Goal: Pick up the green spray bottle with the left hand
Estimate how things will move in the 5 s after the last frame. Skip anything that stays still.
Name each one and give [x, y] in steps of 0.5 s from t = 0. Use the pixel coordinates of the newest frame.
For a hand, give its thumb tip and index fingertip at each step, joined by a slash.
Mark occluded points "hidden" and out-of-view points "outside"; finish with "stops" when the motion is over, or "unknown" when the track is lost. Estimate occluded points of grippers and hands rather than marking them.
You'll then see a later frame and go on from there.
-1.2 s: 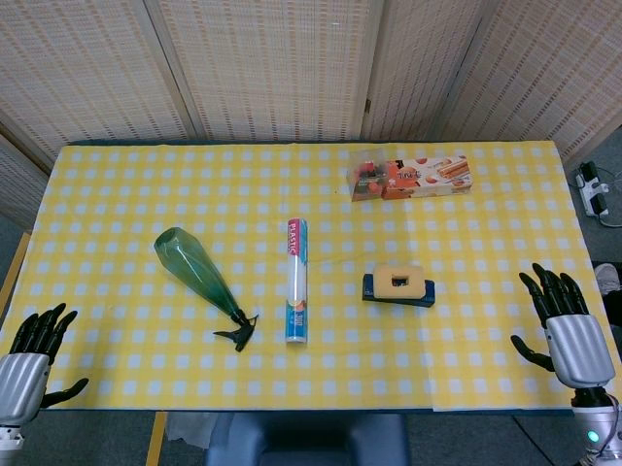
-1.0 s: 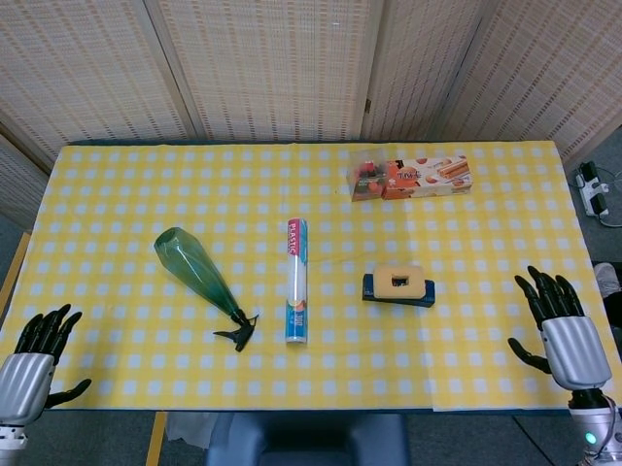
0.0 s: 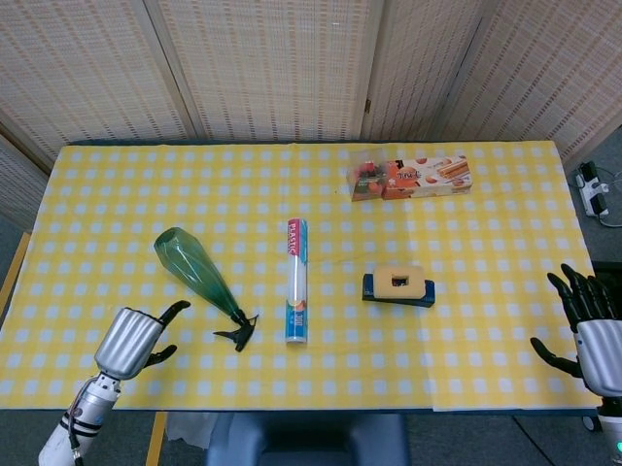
green spray bottle: [202, 279] [202, 279] [202, 279] [202, 278] [200, 275] [193, 273] [200, 265] [200, 262] [185, 272] [179, 281] [177, 278]
left robot hand: [176, 347]/[190, 304] [203, 334]/[226, 291] [223, 326]/[247, 288] [229, 313]/[250, 286] [219, 313]/[239, 286] [214, 305]/[226, 284] [202, 289]/[207, 267] [185, 276]/[185, 253] [170, 278]/[167, 256] [165, 279]/[162, 258] [165, 276]/[162, 255]
right robot hand: [532, 339]/[548, 274] [550, 334]/[575, 268] [561, 342]/[590, 275] [575, 342]/[600, 282] [577, 343]/[602, 282] [569, 343]/[600, 282] [559, 344]/[590, 281] [555, 346]/[583, 280] stops

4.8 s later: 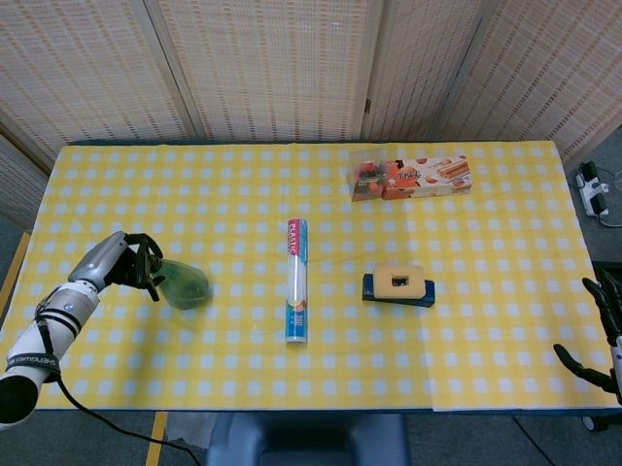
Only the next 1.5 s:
left robot hand: [164, 278]/[161, 258] [165, 273]/[163, 248] [159, 274]/[156, 230] [133, 269]/[124, 211]

